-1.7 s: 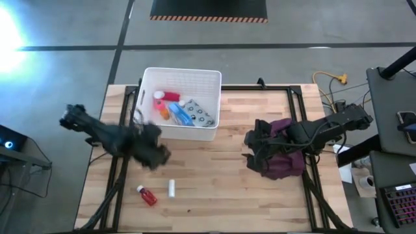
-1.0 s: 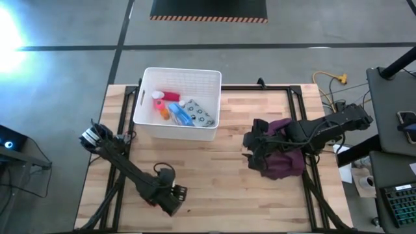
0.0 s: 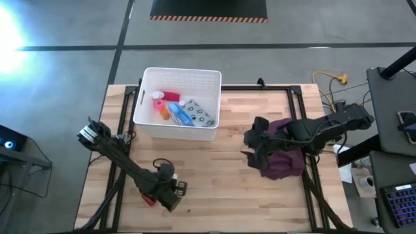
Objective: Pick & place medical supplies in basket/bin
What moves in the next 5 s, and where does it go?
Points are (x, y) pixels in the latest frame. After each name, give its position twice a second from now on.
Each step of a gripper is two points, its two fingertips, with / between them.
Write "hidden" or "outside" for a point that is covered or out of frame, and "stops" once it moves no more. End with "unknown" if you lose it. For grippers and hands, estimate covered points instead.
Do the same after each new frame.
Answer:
small white tube: (173, 181) hidden hidden hidden (192, 103) (191, 101) (190, 97) stops
small red bottle with white cap: (147, 196) (147, 196) (147, 196) hidden hidden hidden hidden hidden hidden hidden (179, 127)
robot's left gripper: (172, 184)/(173, 184) (185, 130)/(186, 131) (173, 83)/(180, 86) (169, 115)/(179, 123) (136, 192)/(146, 192) (150, 201)/(153, 210) (148, 190)/(143, 199) (153, 192)/(146, 204) (152, 187)/(146, 198) (151, 185)/(148, 192) (164, 161)/(163, 170)
robot's right gripper: (241, 152)/(244, 136) (245, 140)/(250, 124) (249, 141)/(254, 126) (251, 142)/(256, 127) (252, 142)/(255, 126) (252, 142)/(255, 126) (250, 135)/(255, 120) (249, 129)/(256, 115) stops

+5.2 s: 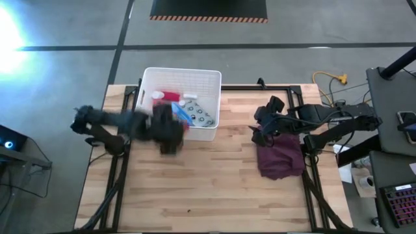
small red bottle with white cap: (179, 127) (173, 83) (174, 99) (174, 102) (174, 103) (174, 103) (172, 105) (170, 107) stops
robot's left gripper: (176, 124)/(177, 133) (170, 76)/(175, 85) (171, 91)/(178, 105) (178, 113)/(182, 129) (166, 112)/(164, 124) (148, 117)/(145, 129) (158, 123)/(156, 134) (163, 126)/(161, 136) stops
robot's right gripper: (249, 126)/(256, 112) (249, 131)/(256, 117) (249, 133)/(257, 120) (246, 138)/(249, 124) (271, 138)/(271, 128) (292, 141)/(285, 126) (274, 149)/(268, 135) (265, 147)/(263, 133) stops

